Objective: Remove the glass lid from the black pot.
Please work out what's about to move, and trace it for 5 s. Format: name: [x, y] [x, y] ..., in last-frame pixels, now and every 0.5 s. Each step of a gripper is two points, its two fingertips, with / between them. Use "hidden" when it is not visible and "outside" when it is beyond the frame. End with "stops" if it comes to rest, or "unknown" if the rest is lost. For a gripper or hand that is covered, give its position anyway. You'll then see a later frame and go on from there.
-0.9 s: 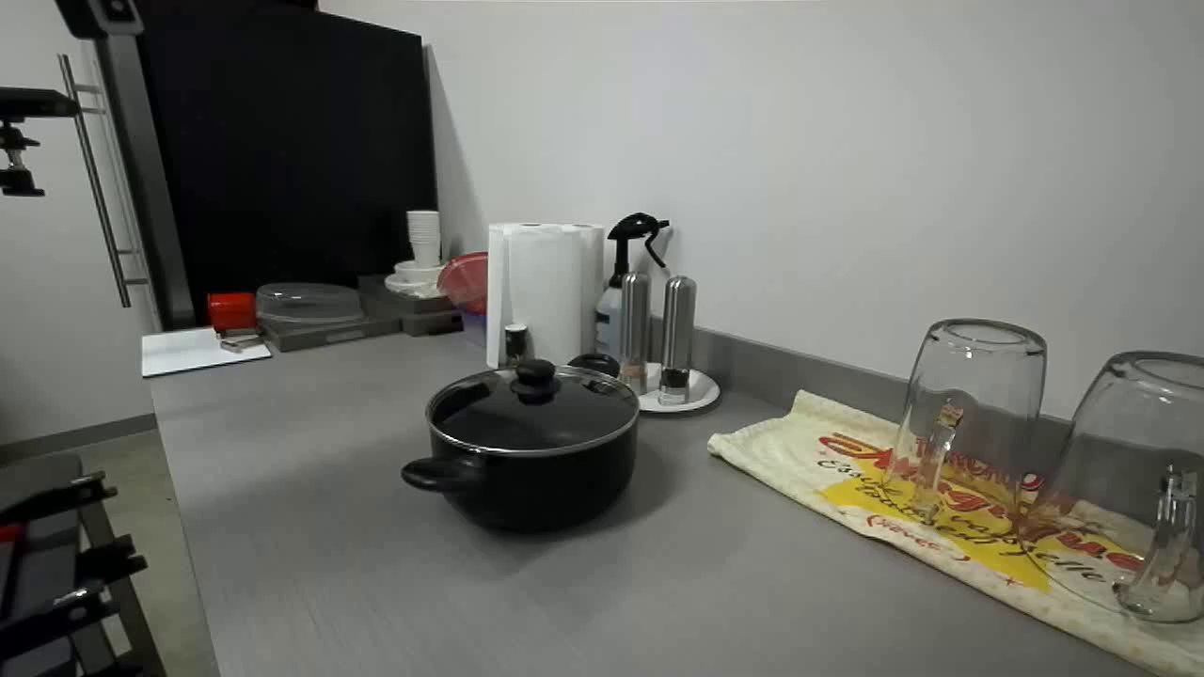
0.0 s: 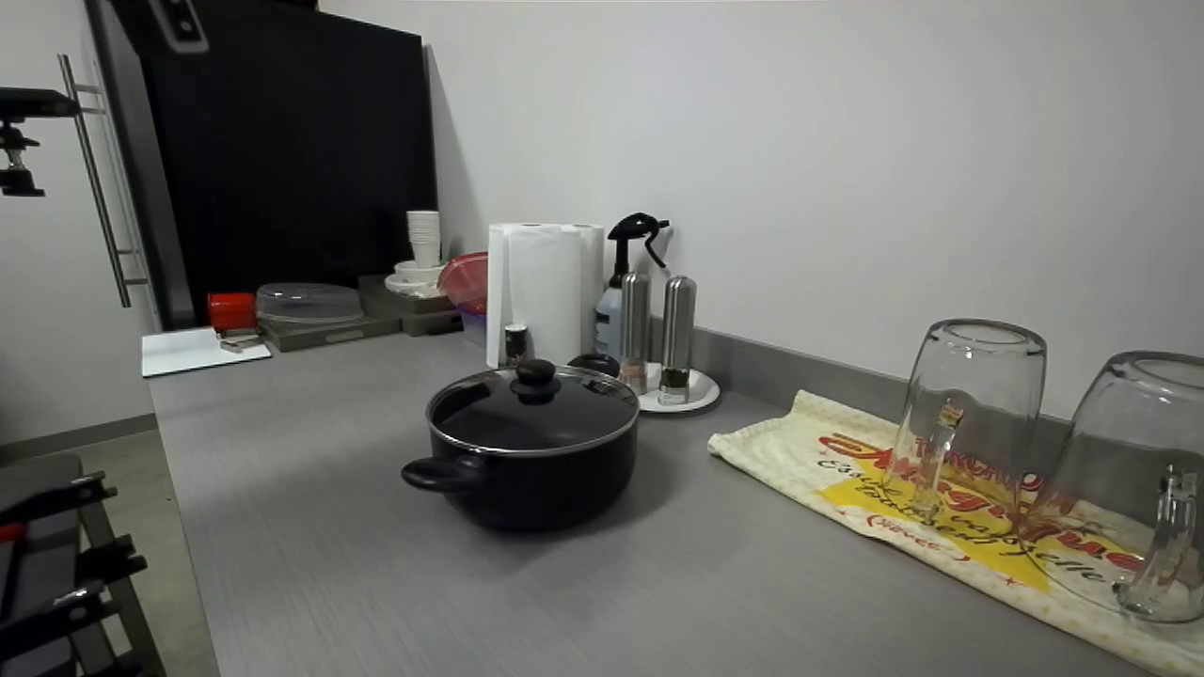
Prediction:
gripper: [196, 46]/[163, 54] [387, 123]/[340, 129] [518, 189]/[466, 193] [576, 259]/[522, 257] [565, 295]/[513, 286] [544, 304]/[494, 291] [534, 335]/[486, 319] [536, 370]/[489, 352] [551, 373]/[502, 357] [557, 387]/[507, 370] [552, 391]/[523, 381]

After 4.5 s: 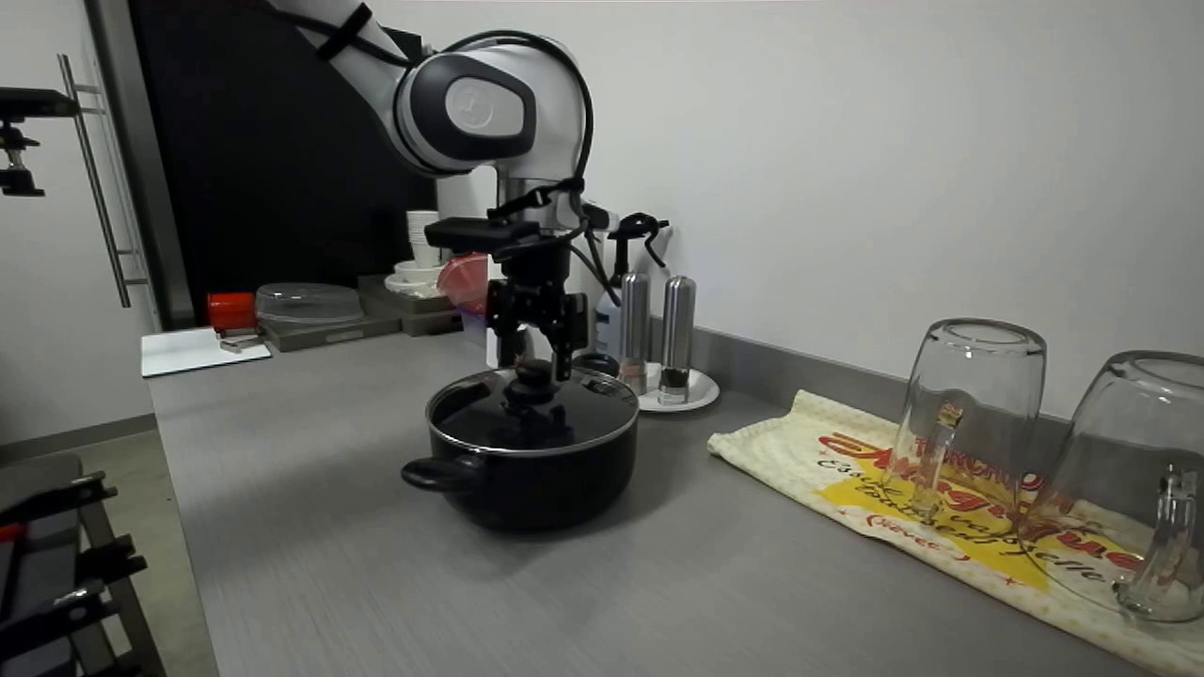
glass lid with black knob: [532, 406] [536, 406] [539, 406] [536, 378] [529, 332] [473, 298] [391, 300] [351, 336] [352, 357] [361, 373] [369, 387]
gripper: [557, 388]/[508, 372] [552, 391]/[524, 381] [552, 390]/[525, 381] [554, 372]/[526, 364] [549, 314]/[521, 310] [491, 277]/[464, 274] [408, 282]/[381, 279] [368, 320]/[339, 318] [364, 359]/[336, 357] [374, 371]/[347, 369] [383, 371]/[357, 370]

